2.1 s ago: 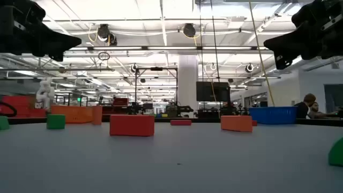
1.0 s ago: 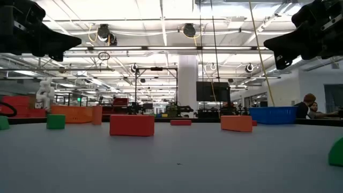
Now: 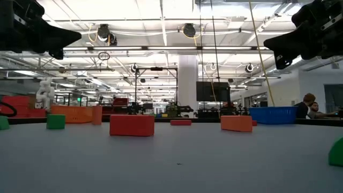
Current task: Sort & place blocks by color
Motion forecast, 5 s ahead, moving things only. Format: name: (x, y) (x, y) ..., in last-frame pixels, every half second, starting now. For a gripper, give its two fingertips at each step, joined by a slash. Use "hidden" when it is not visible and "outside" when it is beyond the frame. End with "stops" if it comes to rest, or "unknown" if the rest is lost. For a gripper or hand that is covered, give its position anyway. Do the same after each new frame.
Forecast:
robot's left gripper: (80, 35)/(80, 35) (80, 34)/(80, 34) (82, 46)/(81, 44) (97, 38)/(98, 30) (128, 45)/(130, 40) (140, 47)/(144, 44) (138, 40)/(141, 38) (136, 48)/(140, 46) (138, 45)/(141, 44) (140, 41)/(143, 40) (140, 40)/(144, 38)
robot's right gripper: (267, 54)/(267, 54) (266, 45)/(266, 45) (258, 36)/(258, 36) (253, 40)/(253, 43) (232, 40)/(234, 43) (210, 59)/(212, 61) (205, 57)/(208, 58) (226, 95)/(226, 93) (244, 112)/(243, 110) (244, 119)/(243, 117) (248, 125)/(248, 123)

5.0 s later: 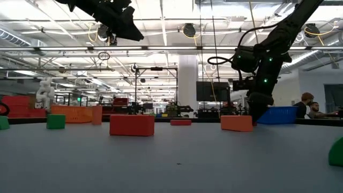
flat red block: (247, 123) hidden (250, 96) (266, 93) hidden hidden hidden hidden hidden hidden hidden
robot's left gripper: (140, 40)/(144, 38) (140, 39)/(143, 38) (140, 39)/(144, 37) (141, 37)/(144, 36) (141, 37)/(145, 36) (141, 37)/(145, 36) (141, 38)/(144, 36) (142, 42)/(145, 40) (139, 48)/(142, 46) (140, 47)/(142, 45) (137, 51)/(138, 49)
robot's right gripper: (248, 125)/(248, 123) (245, 122)/(245, 120) (256, 90)/(260, 88) (264, 94)/(271, 91) (240, 87)/(249, 88) (235, 87)/(239, 92) (224, 100)/(228, 105) (226, 106)/(236, 113) (221, 109)/(234, 117) (222, 120)/(235, 124) (224, 113)/(235, 117)

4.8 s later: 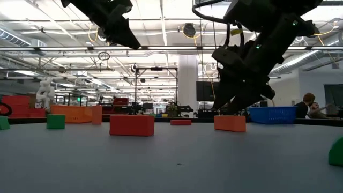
orange rectangular block: (230, 123) (231, 123) (232, 122) (225, 108) (215, 80) (206, 61) (181, 46) (173, 42) (172, 40) stops
robot's left gripper: (138, 49)/(140, 47) (134, 53)/(136, 51) (134, 53)/(136, 51) (130, 57)/(131, 55) (119, 65)/(120, 63) (132, 61)/(134, 60) (151, 37)/(152, 34) (157, 38)/(156, 34) (164, 39)/(163, 31) (169, 37)/(169, 27) (169, 35)/(170, 29)
robot's right gripper: (222, 118)/(234, 121) (227, 115)/(238, 118) (237, 129)/(247, 129) (218, 107)/(221, 107) (217, 80)/(221, 80) (212, 72)/(216, 72) (181, 52)/(182, 54) (171, 45)/(172, 48) stops

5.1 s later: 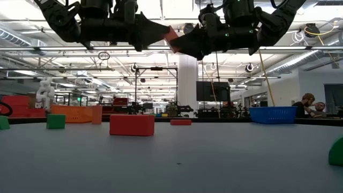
orange rectangular block: (173, 39) (155, 47) (117, 63) (97, 80) hidden hidden hidden hidden hidden hidden hidden
robot's left gripper: (169, 34)/(170, 30) (156, 40)/(157, 36) (110, 61)/(115, 62) (87, 81)/(93, 83) (80, 96)/(85, 98) (79, 96)/(92, 101) (76, 97)/(90, 103) (79, 95)/(90, 100) (92, 76)/(103, 76) (110, 64)/(118, 60) (108, 71)/(114, 68)
robot's right gripper: (171, 43)/(171, 47) (173, 50)/(175, 57) (192, 84)/(193, 87) (190, 75)/(191, 79) stops

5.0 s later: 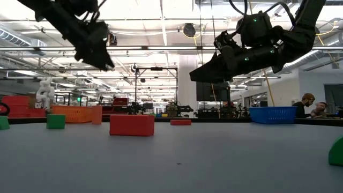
narrow orange block: (97, 115) (97, 115) (97, 115) (98, 115) (97, 115) (97, 115) (97, 115) (95, 111) (86, 88) hidden hidden
robot's left gripper: (108, 71)/(114, 68) (101, 89)/(109, 92) (95, 100)/(102, 104) (95, 103)/(103, 105) (95, 102)/(103, 104) (96, 108)/(104, 110) (98, 112)/(105, 114) (100, 111)/(103, 112) (92, 81)/(96, 84) (77, 86)/(81, 91) (83, 90)/(94, 96)

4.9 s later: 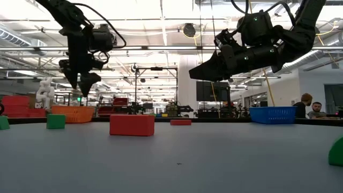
robot's left gripper: (77, 89)/(87, 97) (99, 92)/(108, 95) (90, 104)/(98, 106) (75, 105)/(83, 110) (73, 104)/(81, 109) (92, 91)/(100, 94) (121, 83)/(127, 83) (130, 82)/(132, 80) (121, 95)/(123, 92) (133, 85)/(133, 80) (133, 84)/(135, 80)
robot's right gripper: (189, 73)/(190, 77) (189, 72)/(190, 76) (189, 72)/(190, 76) (189, 71)/(190, 76) (189, 71)/(190, 77) (188, 69)/(191, 78) (188, 70)/(192, 79) (189, 71)/(195, 80) (187, 63)/(190, 72) (180, 77)/(184, 77) (186, 87)/(188, 87)

